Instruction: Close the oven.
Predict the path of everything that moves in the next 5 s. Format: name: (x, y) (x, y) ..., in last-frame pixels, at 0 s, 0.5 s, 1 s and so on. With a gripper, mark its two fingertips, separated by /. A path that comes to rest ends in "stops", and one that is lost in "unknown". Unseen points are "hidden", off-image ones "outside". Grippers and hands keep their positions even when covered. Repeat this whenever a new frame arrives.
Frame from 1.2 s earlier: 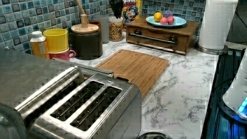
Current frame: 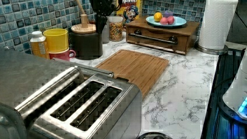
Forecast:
oven door with metal handle: (80, 74) (80, 74) (80, 74) (80, 74) (80, 74) (80, 74) (80, 74) (80, 74) (79, 73) (77, 68) (72, 63)
black robot gripper: (98, 34)/(100, 34) (97, 40)/(100, 41) (95, 45)/(97, 46) (96, 59)/(98, 60) (96, 70)/(99, 71) (91, 69)/(94, 70) (88, 71)/(91, 71) (89, 73)/(91, 74) (88, 71)/(90, 72) (81, 65)/(84, 66) (72, 60)/(75, 61)

